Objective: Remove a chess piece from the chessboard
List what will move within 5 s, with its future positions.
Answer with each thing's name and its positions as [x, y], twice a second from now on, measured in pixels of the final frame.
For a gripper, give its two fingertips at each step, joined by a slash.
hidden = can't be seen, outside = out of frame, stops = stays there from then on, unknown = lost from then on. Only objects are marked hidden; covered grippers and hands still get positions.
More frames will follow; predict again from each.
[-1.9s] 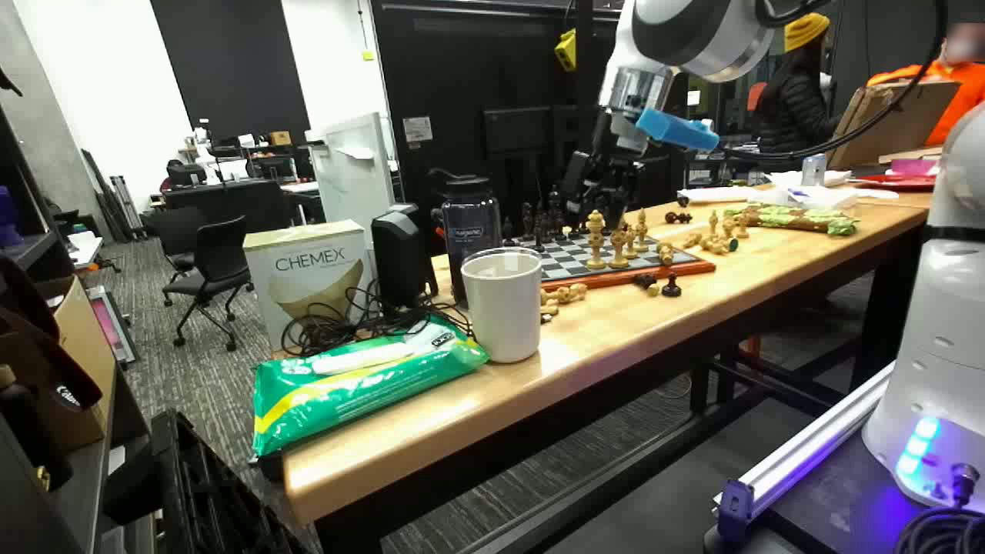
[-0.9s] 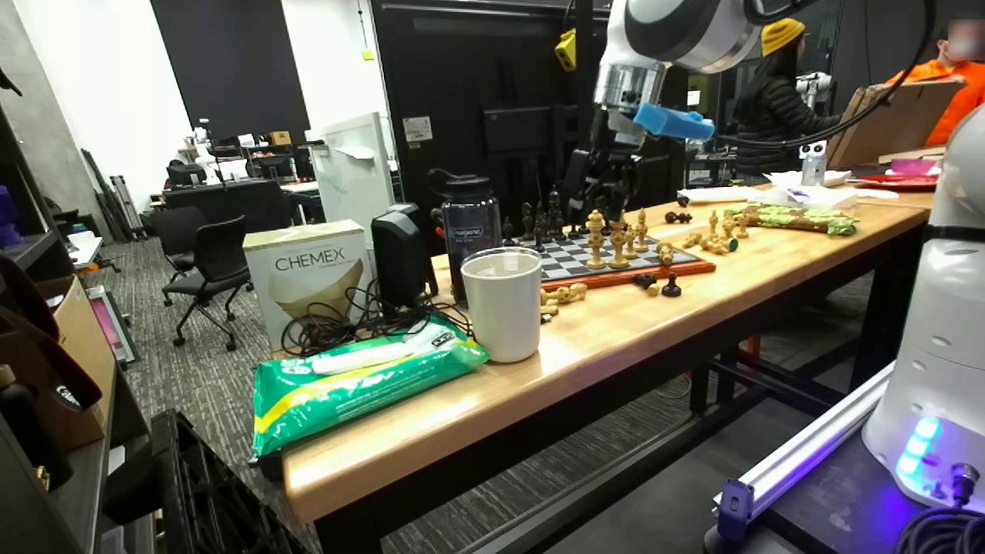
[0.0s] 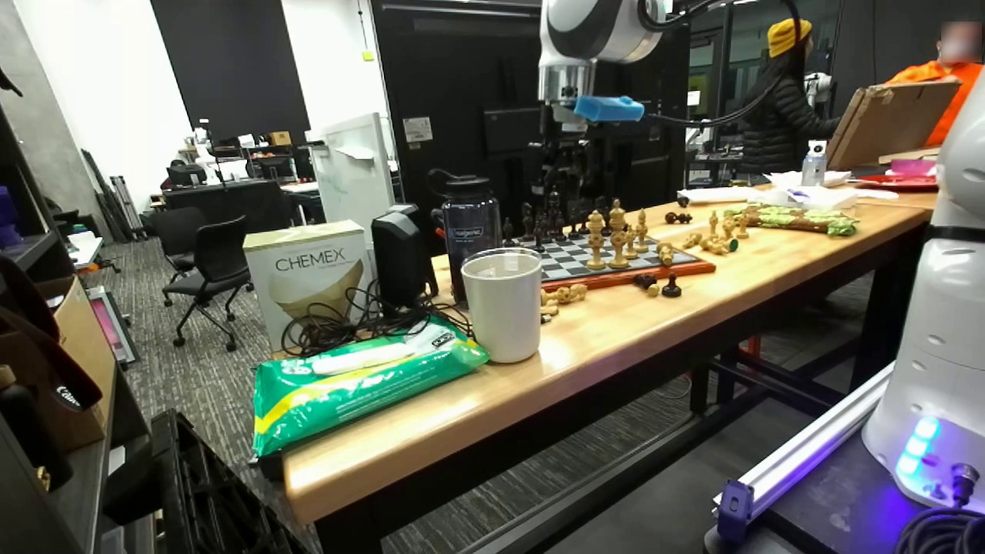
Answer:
gripper: [571, 203]/[542, 211] [563, 197]/[537, 207] [587, 173]/[559, 182] [605, 153]/[576, 160] [611, 156]/[581, 164] [638, 170]/[602, 176] [639, 176]/[600, 182] [633, 184]/[595, 188] [635, 204]/[596, 203] [639, 215]/[600, 214] [640, 223]/[602, 222]

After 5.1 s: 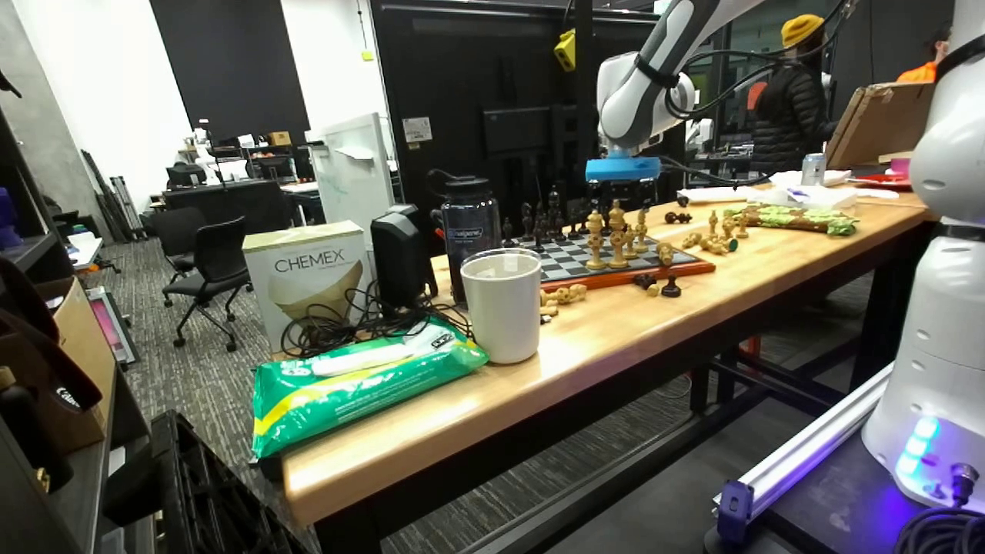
gripper: [640, 223]/[602, 223] [640, 226]/[602, 227] [641, 231]/[604, 231] [643, 229]/[605, 231] [643, 233]/[605, 235] [631, 236]/[612, 237] [625, 236]/[616, 237] [626, 237]/[616, 237] [621, 225]/[611, 226] [617, 212]/[607, 210] [618, 206]/[608, 202]

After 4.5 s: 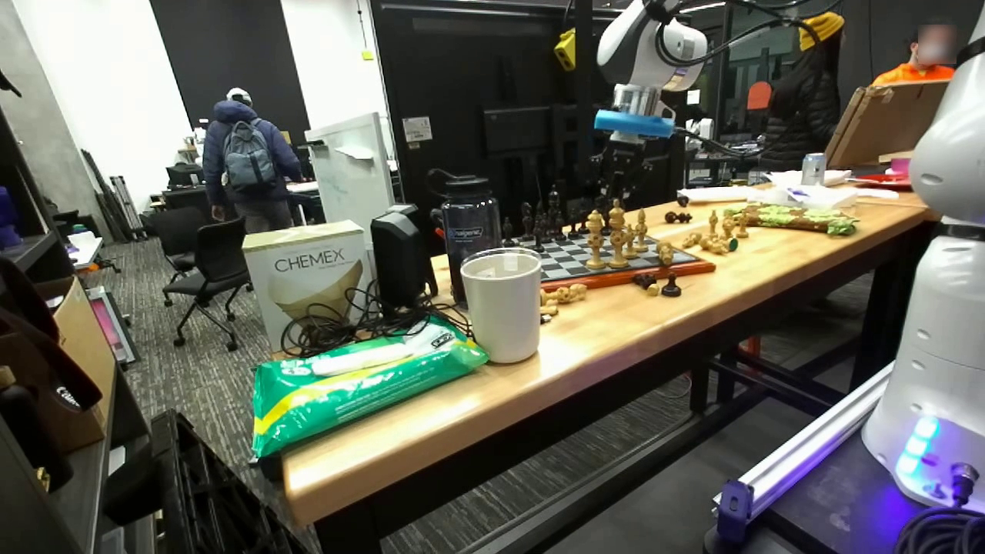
gripper: [617, 211]/[607, 209] [618, 206]/[608, 201] [622, 209]/[613, 203] [623, 220]/[615, 214] [624, 225]/[616, 218] [625, 228]/[617, 221] [622, 229]/[615, 222] [622, 224]/[614, 218] [624, 229]/[616, 223] [625, 234]/[617, 228] [630, 237]/[613, 224]

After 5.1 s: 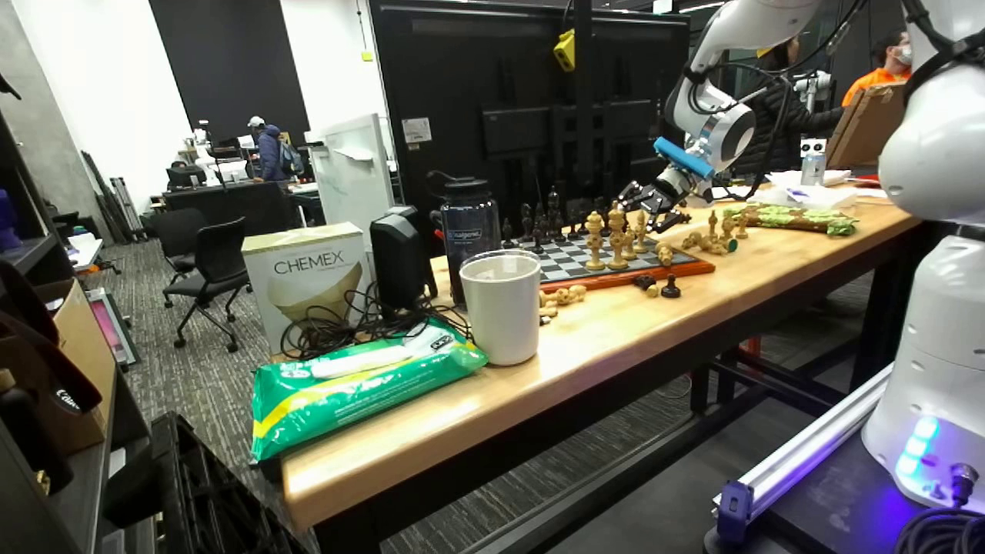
gripper: [632, 237]/[612, 222] [635, 234]/[607, 212] [635, 223]/[601, 205] [643, 207]/[603, 200] [644, 200]/[603, 203] [629, 203]/[591, 208] [629, 204]/[592, 210] [631, 208]/[594, 213] [633, 212]/[596, 217] [638, 216]/[603, 221] [629, 225]/[614, 227]

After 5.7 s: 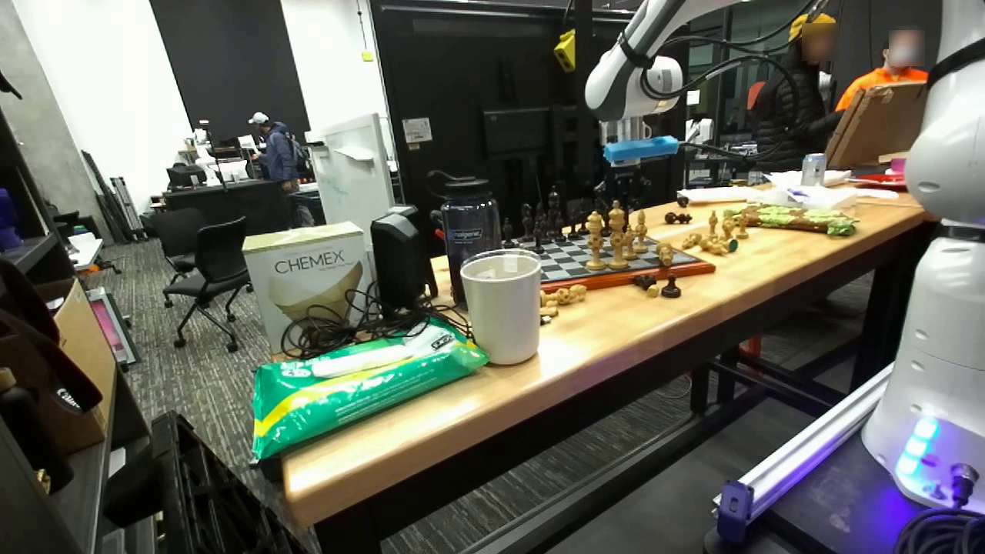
gripper: [625, 226]/[623, 226] [635, 224]/[614, 227] [639, 220]/[602, 224] [638, 222]/[601, 225] [638, 227]/[605, 230] [626, 232]/[614, 234] [623, 229]/[613, 230] [615, 221]/[605, 222] [605, 221]/[596, 222] stops

